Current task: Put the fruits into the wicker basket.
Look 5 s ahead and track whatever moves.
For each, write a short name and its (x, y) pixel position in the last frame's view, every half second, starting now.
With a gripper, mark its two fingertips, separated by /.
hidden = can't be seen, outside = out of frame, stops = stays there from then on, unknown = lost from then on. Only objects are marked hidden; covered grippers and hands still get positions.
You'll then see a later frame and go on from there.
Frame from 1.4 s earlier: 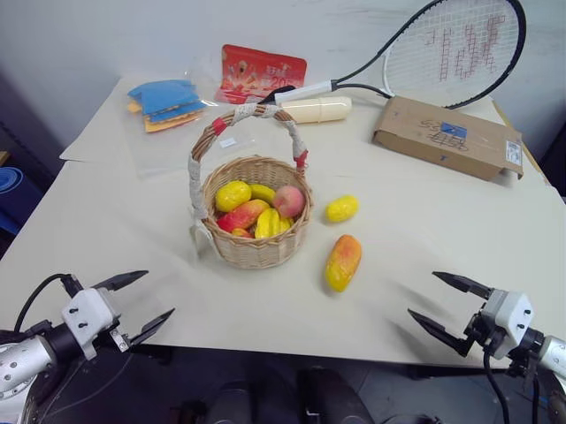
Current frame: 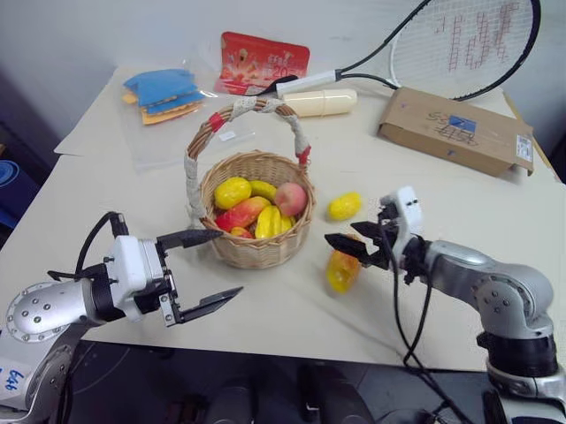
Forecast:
orange-yellow mango: (343, 262) (375, 276) (322, 237) (248, 183) (242, 209) (245, 212) (236, 214) stops
yellow lemon: (345, 206) (345, 206) hidden hidden (339, 206) (343, 205) (333, 204) (326, 203) (322, 203) (315, 201) (310, 195)
wicker basket: (253, 200) (253, 200) (253, 200) (253, 200) (250, 199) (253, 199) (242, 200) stops
left gripper: (224, 232)/(243, 287) (220, 231)/(240, 285) (191, 232)/(218, 277) (156, 233)/(192, 268) (161, 230)/(197, 266) (203, 225)/(231, 269) (229, 210)/(249, 259) (231, 210)/(251, 259) (229, 215)/(249, 263) (224, 220)/(245, 268) (220, 222)/(242, 269)
right gripper: (350, 224)/(324, 236) (366, 252)/(341, 266) (309, 211)/(285, 226) (232, 155)/(209, 169) (252, 156)/(232, 185) (370, 188)/(350, 223) (435, 214)/(408, 246) (407, 212)/(386, 239) (360, 203)/(350, 225) (331, 195)/(328, 212) (318, 187)/(310, 213)

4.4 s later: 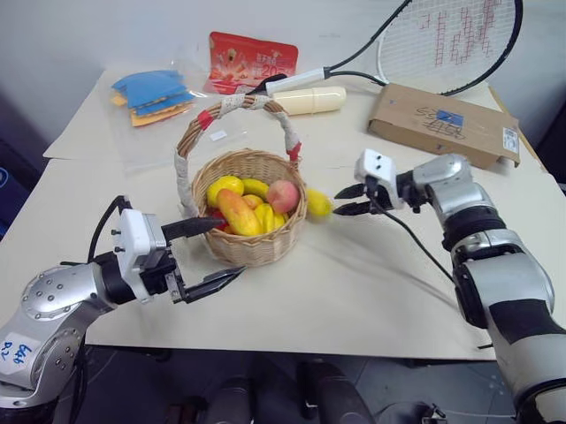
orange-yellow mango: (238, 212) (235, 212) (233, 212) (233, 212) (234, 212) (239, 212) (244, 212) (237, 216) (247, 206) (315, 182) (409, 174)
yellow lemon: (317, 202) (311, 196) (304, 190) (303, 182) (302, 173) (277, 182) (264, 197) (256, 200) (268, 197) (343, 188) (438, 187)
wicker basket: (243, 198) (241, 198) (239, 198) (239, 198) (239, 198) (244, 197) (249, 197) (244, 201) (261, 195) (346, 177) (446, 176)
left gripper: (225, 220)/(246, 268) (221, 222)/(242, 269) (217, 223)/(240, 270) (203, 219)/(229, 265) (189, 215)/(218, 260) (176, 213)/(208, 255) (178, 226)/(210, 266) (179, 227)/(212, 267) (189, 225)/(221, 266) (215, 218)/(240, 258) (236, 213)/(255, 255)
right gripper: (333, 197)/(332, 212) (320, 189)/(314, 212) (308, 180)/(298, 211) (308, 173)/(299, 204) (309, 165)/(299, 197) (287, 173)/(275, 205) (279, 168)/(275, 216) (262, 160)/(260, 191) (277, 162)/(275, 178) (374, 162)/(370, 169) (485, 159)/(476, 167)

